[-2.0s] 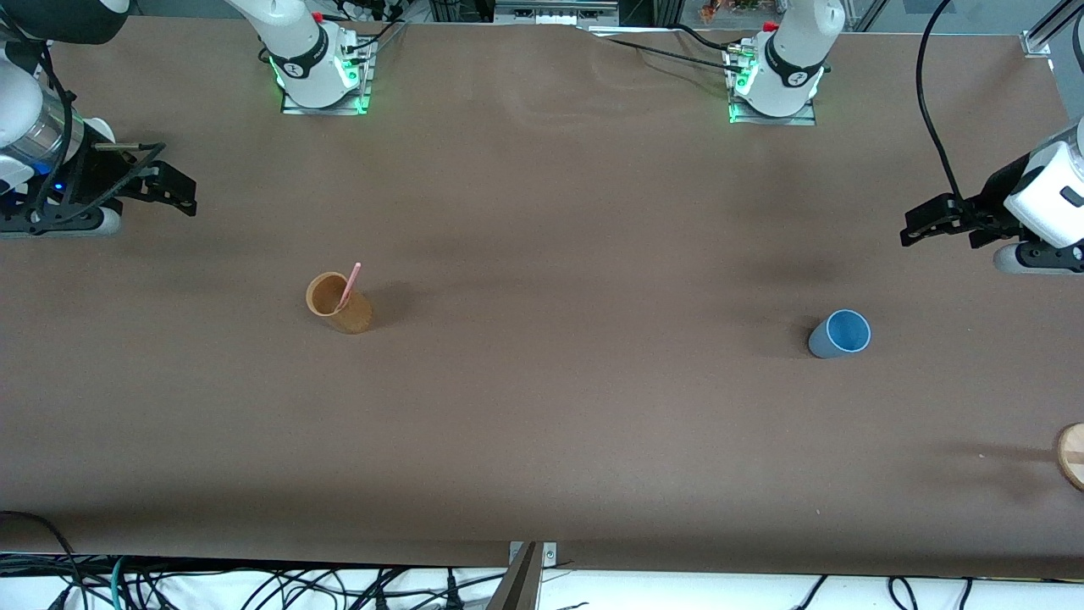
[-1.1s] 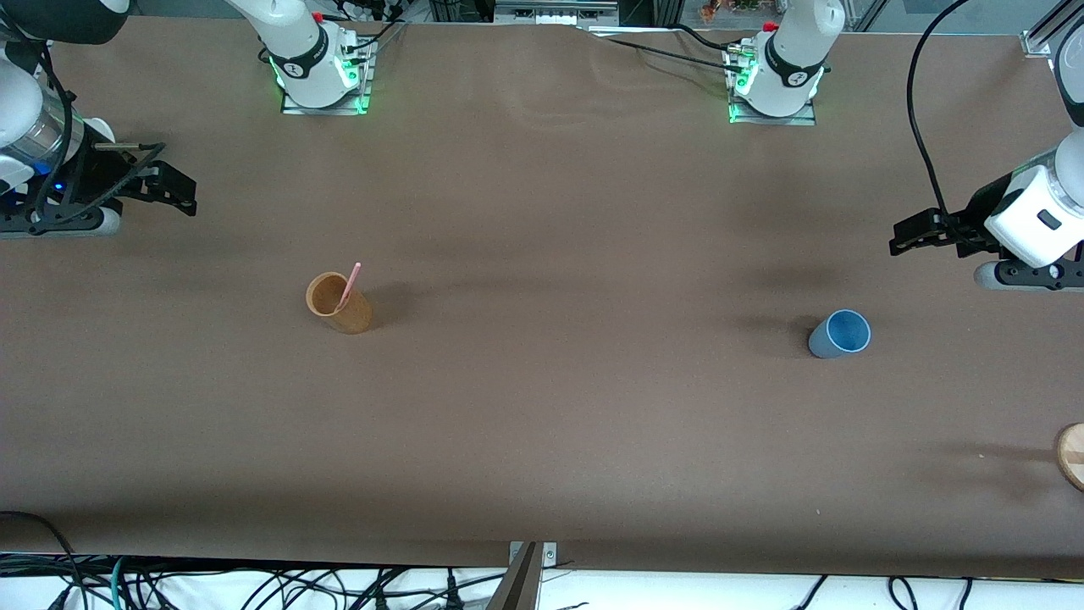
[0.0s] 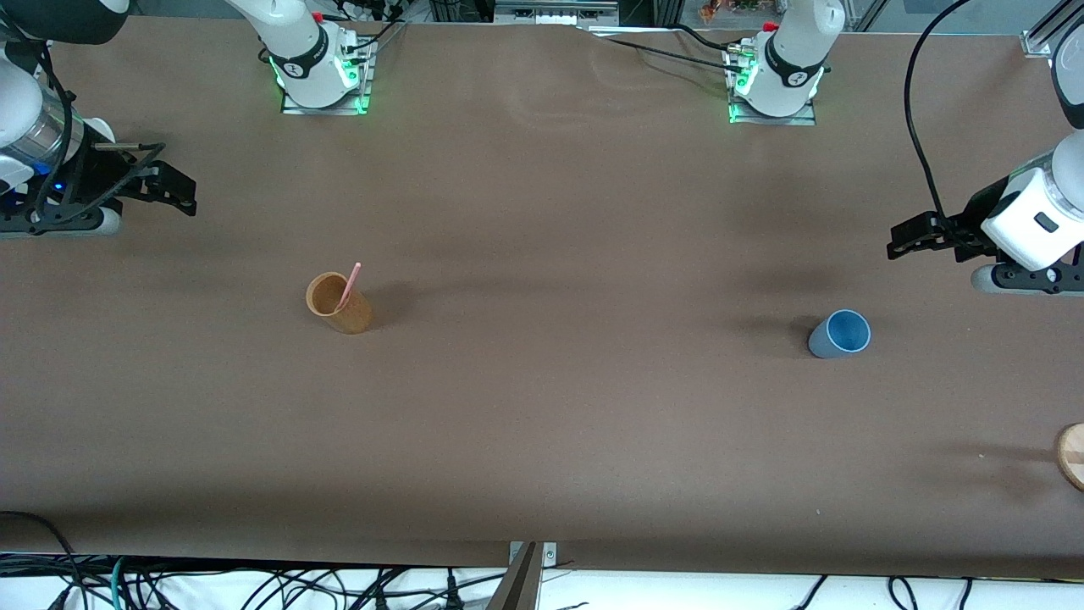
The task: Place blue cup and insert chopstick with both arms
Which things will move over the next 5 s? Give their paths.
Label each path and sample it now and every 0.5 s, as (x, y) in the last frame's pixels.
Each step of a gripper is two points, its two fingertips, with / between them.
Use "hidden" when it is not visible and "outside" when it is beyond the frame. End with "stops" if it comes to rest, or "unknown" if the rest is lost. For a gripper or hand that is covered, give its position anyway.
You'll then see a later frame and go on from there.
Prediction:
robot's left gripper: (891, 252)/(953, 255) (891, 252)/(954, 255) (891, 252)/(954, 255) (891, 252)/(954, 255) (891, 252)/(954, 255) (891, 253)/(953, 256) (894, 254)/(957, 256) (868, 281)/(926, 284) (863, 317)/(917, 321) (852, 323)/(902, 327) (867, 330)/(917, 336)

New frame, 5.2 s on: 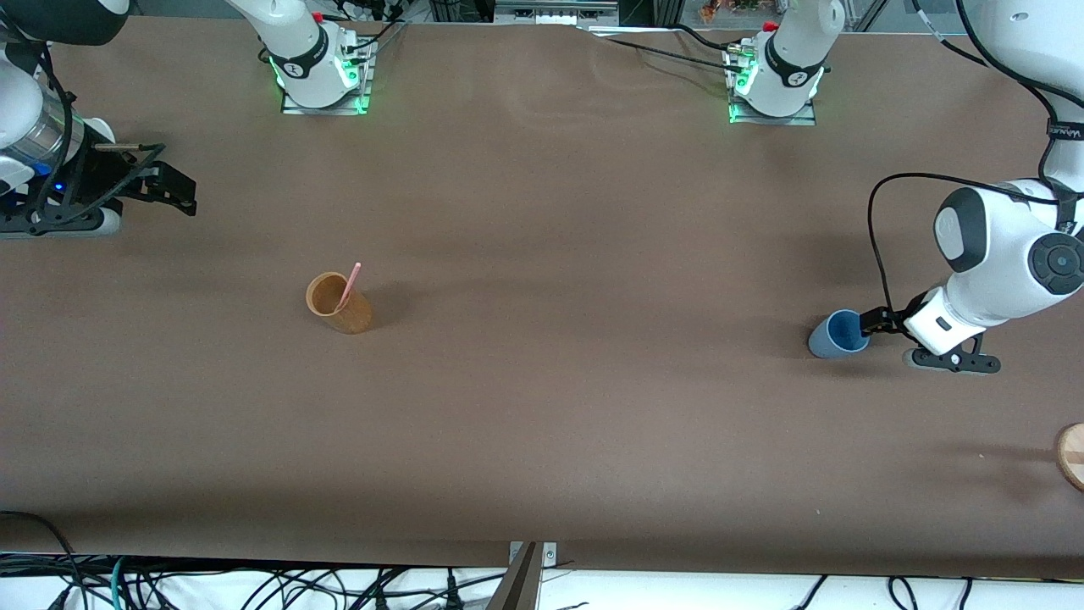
blue cup: (840, 334) (840, 334) (840, 334) (842, 333) (837, 333) (779, 331) (680, 322) (593, 321) (553, 321) (534, 320) hidden
robot's left gripper: (864, 332)/(914, 337) (857, 334)/(906, 340) (844, 334)/(891, 340) (851, 336)/(873, 338) (860, 337)/(863, 337) (812, 341)/(814, 341) (693, 322)/(696, 322) (602, 319)/(604, 319) (563, 320)/(565, 319) (549, 317)/(551, 317) (539, 318)/(560, 315)
robot's right gripper: (123, 210)/(190, 209) (123, 210)/(190, 209) (123, 210)/(190, 209) (123, 210)/(190, 209) (123, 209)/(191, 208) (124, 209)/(191, 208) (125, 206)/(192, 205) (124, 206)/(192, 205) (125, 206)/(192, 205) (127, 211)/(193, 209) (171, 234)/(233, 228)

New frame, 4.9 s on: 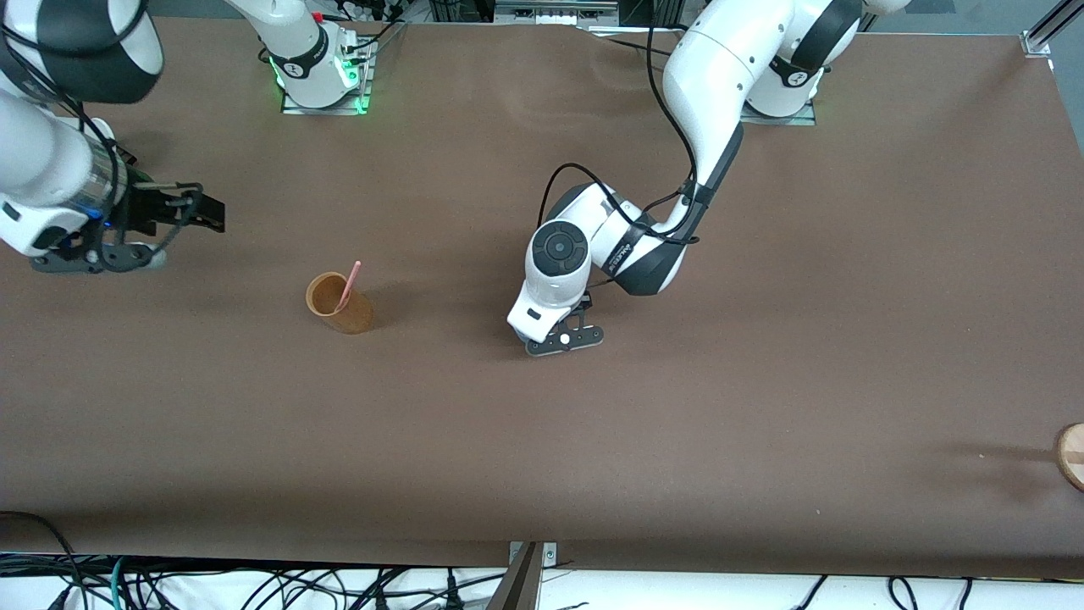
pink chopstick: (345, 295) (345, 295) (345, 295) (345, 295) (345, 295) (345, 294) (345, 292) (345, 288) (343, 283) (340, 280) (338, 274)
robot's left gripper: (544, 317)/(555, 315) (542, 322)/(585, 314) (591, 337)/(645, 330) (689, 352)/(748, 344) (822, 345)/(884, 338) (925, 323)/(988, 315) (962, 284)/(1027, 275) (948, 264)/(1014, 266) (928, 247)/(993, 250) (920, 243)/(985, 246) (910, 245)/(973, 248)
robot's right gripper: (158, 229)/(221, 226) (191, 231)/(253, 229) (237, 244)/(289, 264) (294, 259)/(326, 290) (331, 261)/(348, 287) (341, 266)/(354, 288) (353, 272)/(357, 280) (354, 275)/(355, 278) (350, 266)/(352, 269) stops

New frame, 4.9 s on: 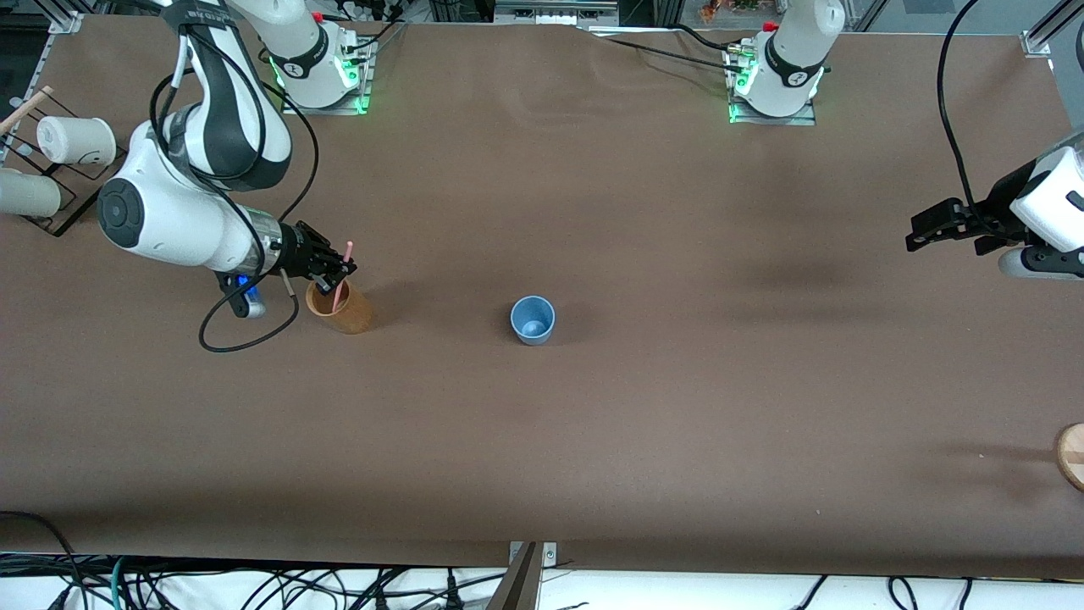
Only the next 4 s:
pink chopstick: (340, 280) (321, 238) (365, 192) (447, 169) (485, 221) (518, 268) (523, 279) (534, 290) (534, 290)
robot's right gripper: (349, 263)/(351, 267) (328, 219)/(331, 222) (366, 168)/(369, 171) (455, 144)/(459, 147) (506, 222)/(509, 224) (520, 246)/(523, 249) (526, 258)/(529, 261) (496, 265)/(524, 284) (410, 263)/(462, 278)

